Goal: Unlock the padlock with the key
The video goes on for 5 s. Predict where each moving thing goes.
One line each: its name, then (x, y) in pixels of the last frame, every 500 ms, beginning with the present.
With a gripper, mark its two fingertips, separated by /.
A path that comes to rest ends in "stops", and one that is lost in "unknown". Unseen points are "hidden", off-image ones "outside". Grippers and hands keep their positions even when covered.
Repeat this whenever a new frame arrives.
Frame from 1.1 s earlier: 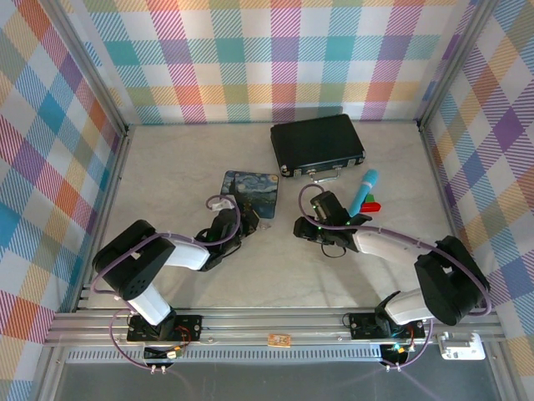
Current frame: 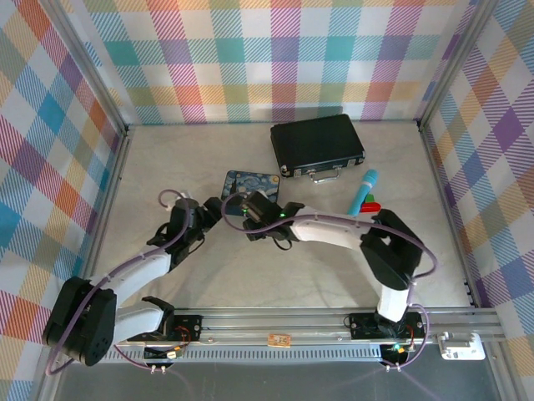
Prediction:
robot's left gripper: (207, 217)/(220, 204) (199, 215)/(211, 201) (200, 222)/(212, 208) (199, 224)/(209, 211) (212, 224)/(218, 216) (234, 224)/(238, 220) (245, 219)/(247, 216) (248, 215)/(248, 215) (247, 215)/(247, 215) (242, 213)/(242, 213) (234, 209)/(234, 209)
robot's right gripper: (251, 228)/(266, 221) (248, 228)/(260, 220) (252, 225)/(260, 219) (254, 221)/(257, 219) (253, 229)/(255, 228) (250, 230)/(252, 229) (250, 230)/(251, 229) (250, 229)/(255, 226) (260, 201)/(286, 199) (259, 191)/(284, 194) (256, 192)/(279, 199)

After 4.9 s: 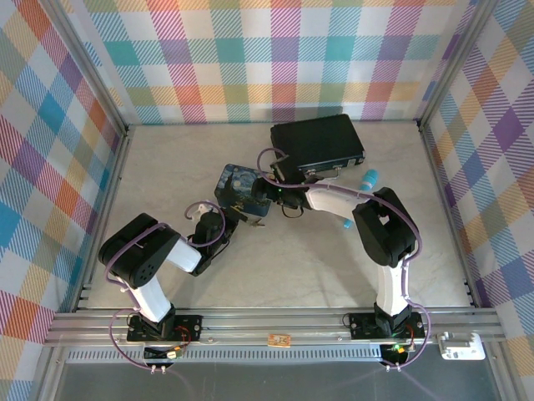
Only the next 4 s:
small black padlock: (243, 217) hidden hidden (270, 228) (274, 235) (280, 240) stops
small silver keys on a ring: (256, 223) (243, 218) (235, 224) (256, 238) (273, 247) stops
robot's left gripper: (236, 210)/(236, 210) (226, 208)/(226, 208) (218, 199)/(218, 199) (249, 216)/(249, 216) (278, 227)/(279, 227) (255, 216)/(282, 215) (181, 199)/(213, 193) (144, 223)/(175, 213) (157, 207)/(187, 202)
robot's right gripper: (257, 192)/(281, 199) (254, 193)/(276, 201) (251, 189)/(275, 192) (284, 199)/(312, 196) (321, 205)/(350, 207) (342, 197)/(370, 201) (364, 195)/(393, 200) (357, 191)/(384, 193) (357, 191)/(384, 194)

